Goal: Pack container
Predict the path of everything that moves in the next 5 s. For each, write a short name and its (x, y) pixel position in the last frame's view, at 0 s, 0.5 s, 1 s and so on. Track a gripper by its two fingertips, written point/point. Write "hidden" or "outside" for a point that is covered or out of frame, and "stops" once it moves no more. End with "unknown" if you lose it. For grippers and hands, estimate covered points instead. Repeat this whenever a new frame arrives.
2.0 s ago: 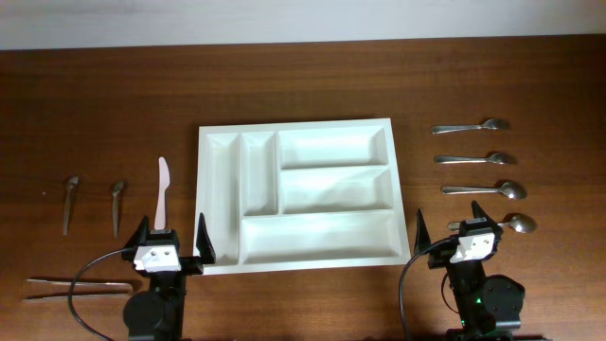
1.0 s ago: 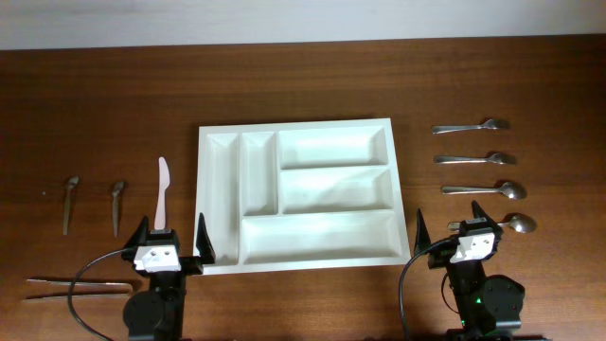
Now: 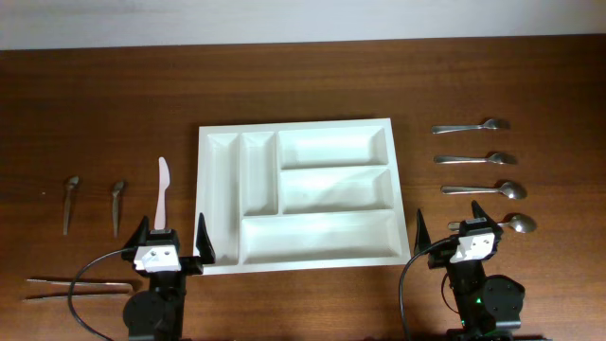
robot's right gripper: (420, 211)/(470, 203) (420, 211)/(470, 203) (420, 211)/(470, 203) (419, 211)/(470, 203) (418, 210)/(467, 204) (430, 190)/(484, 183) (453, 119)/(512, 111) (544, 139)/(585, 181) (562, 162)/(586, 214) (518, 183)/(540, 229) (525, 196)/(539, 242)

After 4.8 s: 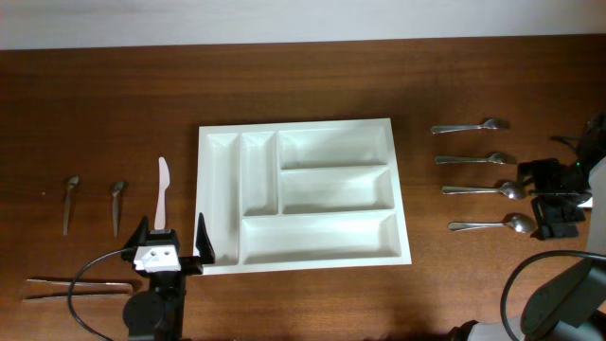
robot's right gripper: (520, 188)/(533, 235) (531, 196)/(546, 243) (520, 201)/(533, 247) (513, 203)/(526, 246) (496, 208)/(512, 251) (490, 204)/(506, 245) (490, 209)/(508, 250) stops

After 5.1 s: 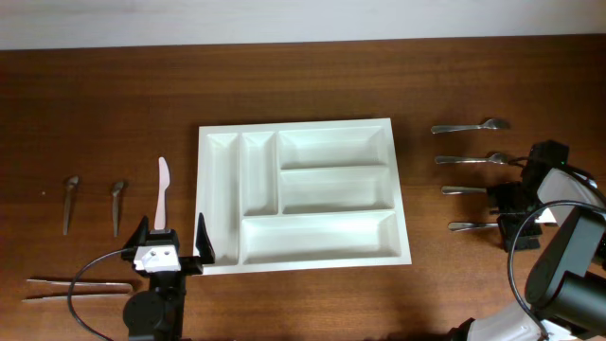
large metal spoon: (493, 224) (493, 224) (493, 224) (493, 224) (493, 224) (493, 224) (493, 224) (493, 224) (492, 223) (493, 208) (461, 176)
robot's right gripper: (494, 208)/(507, 249) (494, 203)/(509, 243) (493, 204)/(508, 244) (492, 205)/(506, 244) (492, 205)/(506, 245) (492, 207)/(506, 245) (494, 214)/(503, 238) (496, 221)/(500, 231) (497, 225)/(497, 225) (492, 228)/(492, 228) (474, 165)/(474, 165)

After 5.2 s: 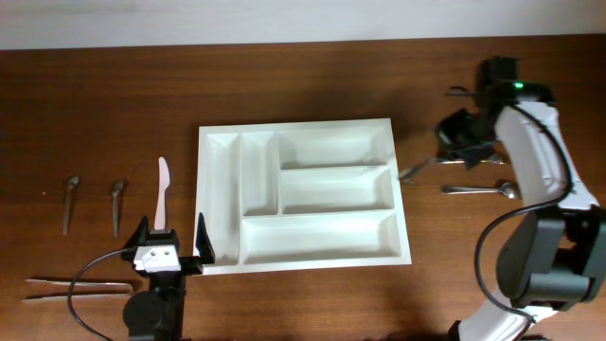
large metal spoon: (439, 158) (400, 157) (362, 156) (330, 155) stops
robot's right gripper: (440, 154)/(440, 154) (379, 154)/(379, 155) (358, 167)/(360, 171) (358, 151)/(371, 182) (458, 142)/(470, 184) (485, 163)/(498, 202) (482, 168)/(498, 206) (495, 176)/(510, 214) (492, 180)/(508, 217) (491, 177)/(507, 214) (491, 179)/(505, 212)

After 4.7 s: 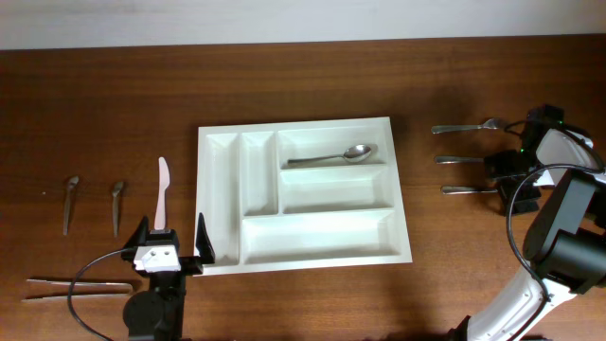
large metal spoon: (485, 190) (486, 192) (486, 193) (478, 169) (427, 136) (359, 132) (327, 148) stops
robot's right gripper: (490, 178)/(506, 214) (492, 185)/(501, 206) (493, 192)/(494, 193) (481, 172)/(481, 172) (434, 112)/(435, 113) (357, 126)/(360, 131) (366, 106)/(385, 145) (471, 104)/(487, 145) (467, 135)/(487, 170) (466, 134)/(487, 168) (480, 138)/(500, 173)

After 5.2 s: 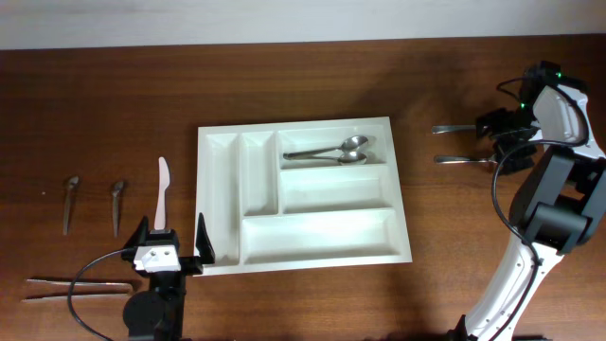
metal fork: (475, 159) (475, 159) (475, 159) (476, 160) (478, 161) (479, 155) (421, 154) (353, 193) (333, 196) stops
robot's right gripper: (480, 138)/(500, 173) (476, 139)/(495, 174) (473, 145)/(491, 180) (477, 155)/(485, 169) (479, 166)/(480, 167) (485, 153)/(485, 153) (427, 150)/(428, 154) (359, 164)/(363, 172) (384, 129)/(406, 167) (436, 71)/(459, 107) (457, 65)/(467, 77)

